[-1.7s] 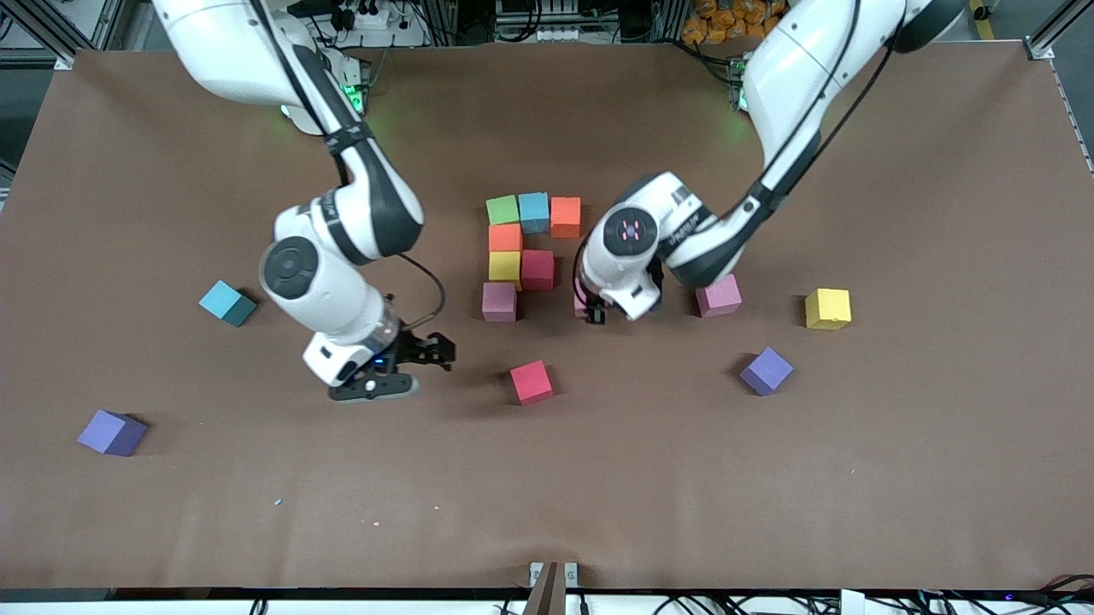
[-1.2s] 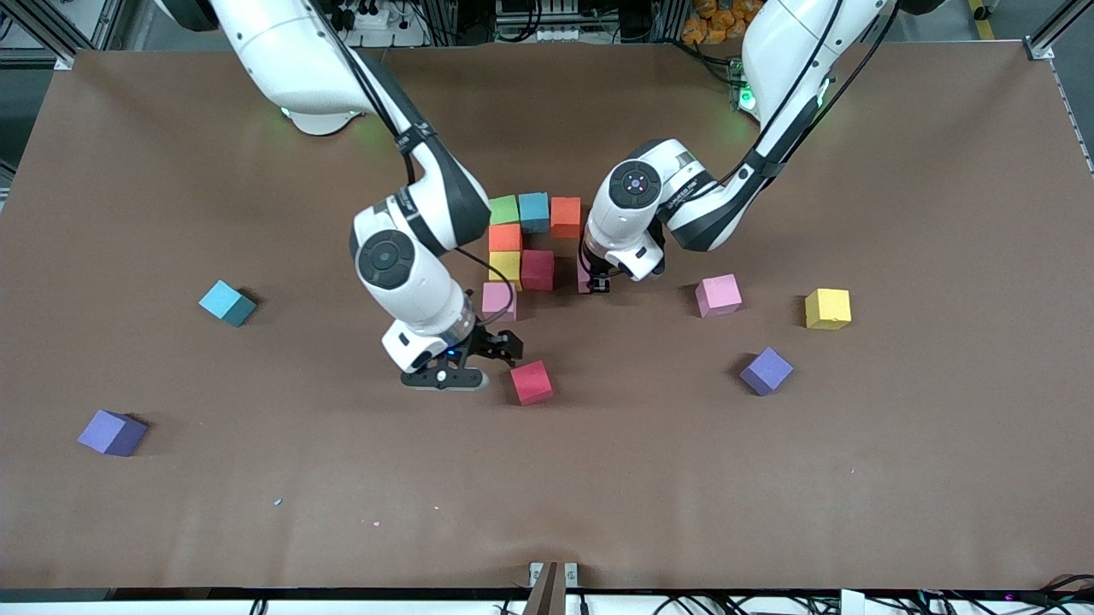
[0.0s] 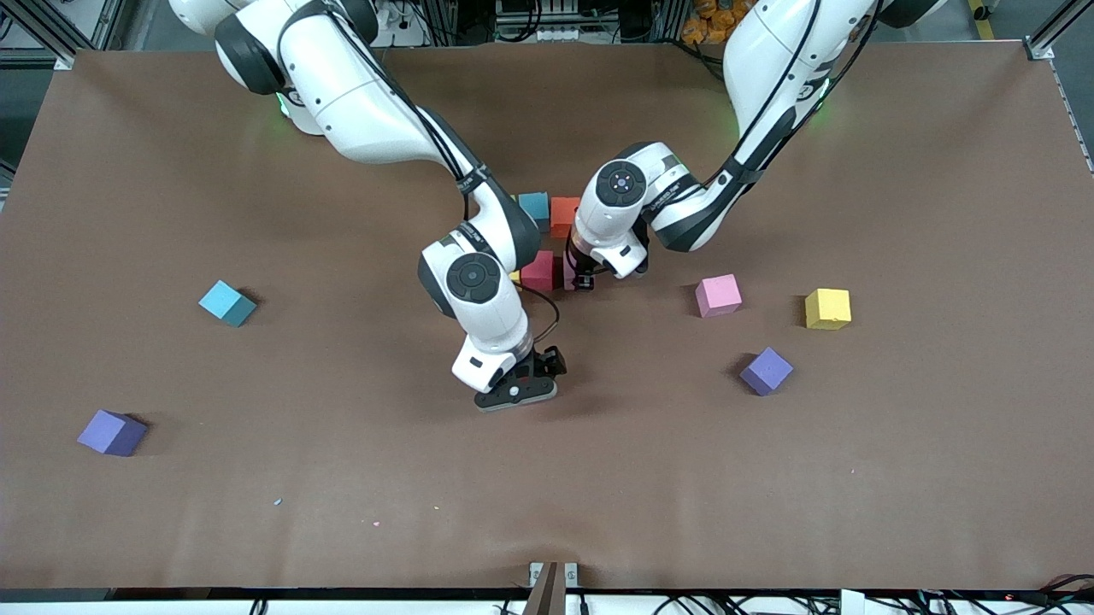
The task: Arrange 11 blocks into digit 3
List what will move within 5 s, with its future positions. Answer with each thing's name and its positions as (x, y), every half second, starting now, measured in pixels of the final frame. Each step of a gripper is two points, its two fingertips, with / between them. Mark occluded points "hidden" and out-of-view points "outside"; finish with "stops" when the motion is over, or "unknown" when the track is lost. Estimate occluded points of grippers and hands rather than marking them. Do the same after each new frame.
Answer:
red block: hidden hidden (532, 383) (533, 386) hidden hidden hidden (503, 340) stops
robot's left gripper: (577, 284)/(577, 260) (575, 283)/(575, 259) (571, 283)/(571, 259) (567, 283)/(568, 260) (564, 283)/(564, 260) (561, 283)/(561, 259) (559, 283)/(560, 259) (559, 284)/(560, 259) (559, 296)/(559, 257) stops
robot's right gripper: (505, 394)/(551, 383) (512, 392)/(558, 381) (519, 391)/(562, 380) (524, 394)/(553, 387) (496, 403)/(527, 395) (475, 373)/(505, 365) (478, 356)/(507, 348) (485, 349)/(514, 341) (484, 345)/(512, 337) (490, 340)/(518, 333) (493, 339)/(521, 331)

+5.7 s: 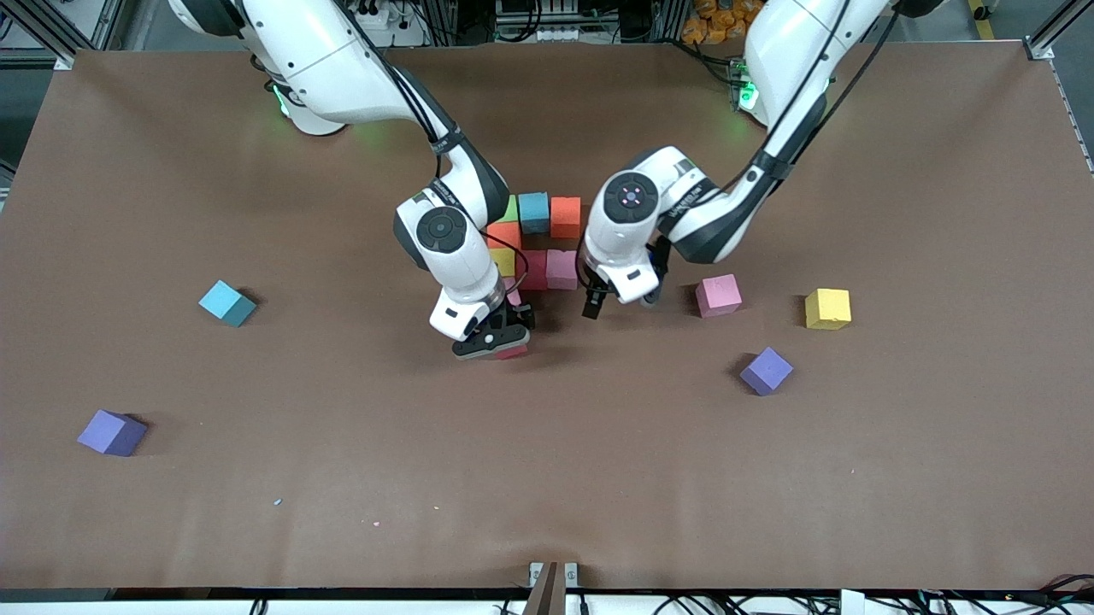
pink block: (718, 296) (718, 296) hidden hidden hidden (718, 296) (718, 296) (716, 296) (686, 307) (656, 318) (625, 328)
robot's left gripper: (590, 309)/(600, 268) (627, 319)/(654, 283) (676, 313)/(720, 293) (701, 313)/(749, 302) (708, 310)/(753, 300) (706, 307)/(749, 294) (700, 306)/(742, 293) (703, 308)/(734, 296) (697, 314)/(721, 300) (656, 337)/(674, 314) (628, 347)/(636, 319)
robot's right gripper: (493, 347)/(522, 339) (501, 346)/(529, 338) (502, 345)/(530, 337) (502, 340)/(530, 332) (501, 335)/(529, 327) (500, 333)/(528, 325) (482, 333)/(524, 321) (483, 341)/(527, 329) (447, 353)/(494, 342) (400, 365)/(450, 351) (338, 379)/(389, 361)

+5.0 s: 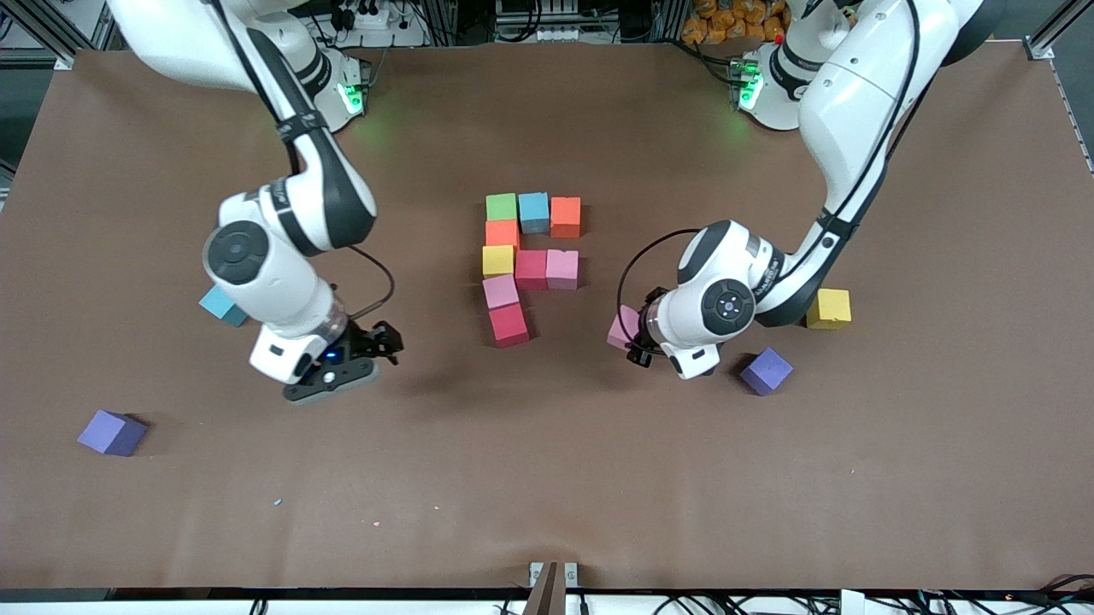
pink block: (629, 328) (587, 325) (570, 326) (559, 321) (554, 319) (549, 319) (542, 322) (534, 323) stops
robot's left gripper: (631, 346)/(639, 319) (592, 340)/(593, 312) (577, 340)/(573, 312) (566, 335)/(562, 309) (561, 332)/(557, 305) (557, 334)/(553, 307) (550, 337)/(546, 310) (542, 337)/(538, 310) (538, 336)/(535, 309) (538, 337)/(535, 307) (535, 344)/(532, 302)
robot's right gripper: (343, 379)/(394, 361) (299, 365)/(354, 345) (262, 345)/(321, 323) (238, 329)/(300, 308) (150, 305)/(216, 283) (89, 248)/(157, 226) (106, 243)/(170, 223) (84, 235)/(147, 217) (86, 233)/(150, 216) (83, 233)/(149, 216) (74, 228)/(142, 211)

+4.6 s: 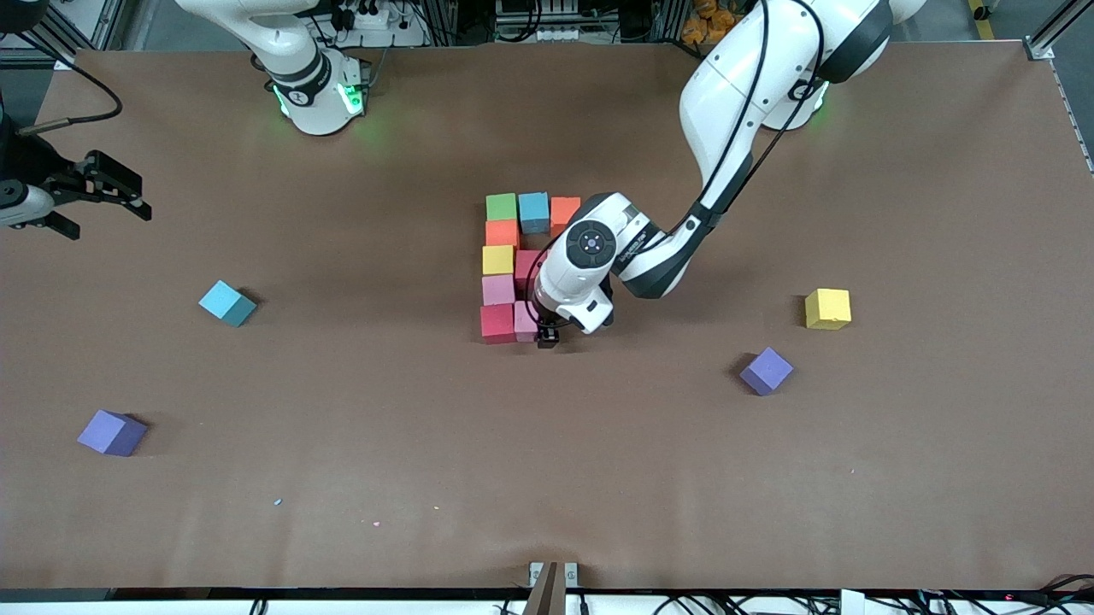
purple block: (766, 371) (766, 371) (766, 371) (766, 371) hidden (766, 371) (766, 371) (766, 371) (766, 371) (765, 371) (724, 366)
robot's left gripper: (538, 338)/(536, 305) (535, 343)/(532, 300) (544, 338)/(545, 293) (611, 360)/(628, 315) (695, 384)/(722, 343) (752, 394)/(783, 359) (763, 391)/(797, 359) (763, 390)/(796, 358) (756, 387)/(788, 357) (757, 383)/(780, 362) (725, 380)/(737, 357)
robot's right gripper: (82, 233)/(148, 216) (72, 230)/(140, 213) (48, 237)/(120, 222) (48, 235)/(119, 220) (43, 235)/(115, 221) stops

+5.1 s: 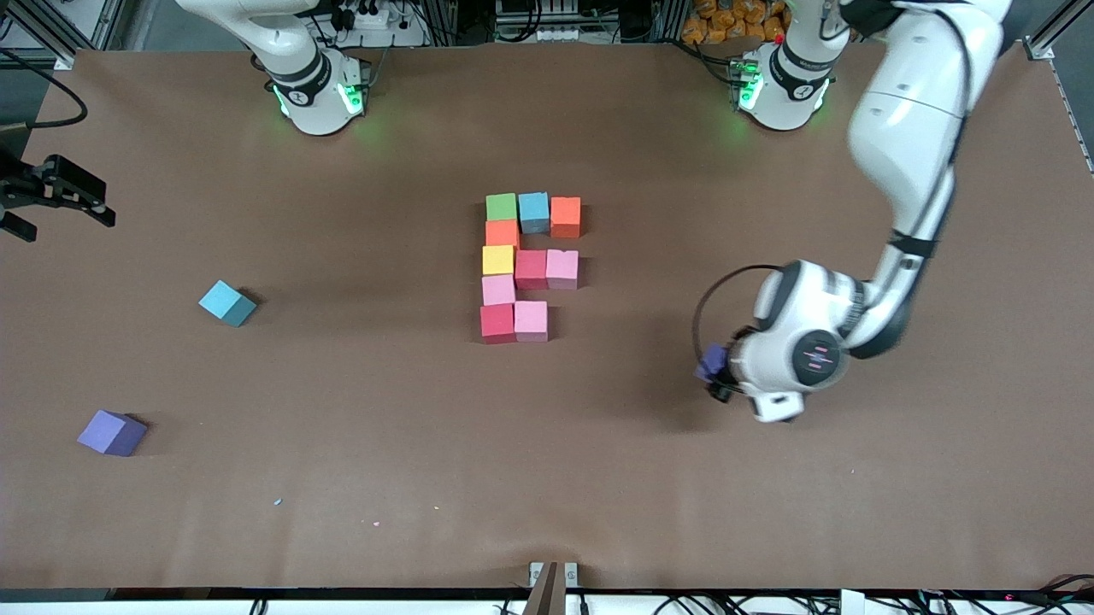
purple block: (720, 366) (650, 346) (596, 331) (577, 331) (567, 329) stops
robot's left gripper: (713, 378)/(725, 355) (644, 358)/(650, 332) (595, 344)/(595, 318) (576, 346)/(574, 321) (568, 344)/(565, 319) (566, 341)/(563, 317) (567, 340)/(565, 315) (563, 337)/(561, 312) (563, 337)/(561, 311) (564, 342)/(563, 298) (563, 335)/(566, 288)

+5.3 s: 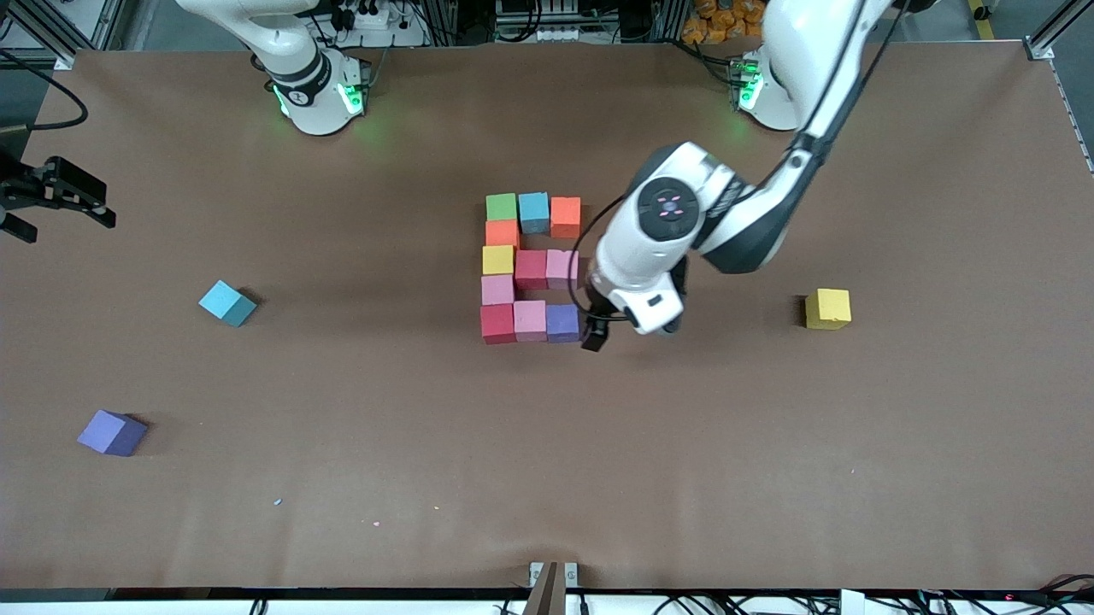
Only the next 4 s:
robot's left gripper: (588, 340)/(597, 291) (636, 332)/(658, 284) (694, 326)/(727, 282) (761, 322)/(804, 284) (818, 318)/(869, 289) (834, 294)/(895, 278) (853, 268)/(921, 264) (856, 262)/(926, 263) (875, 248)/(946, 250)

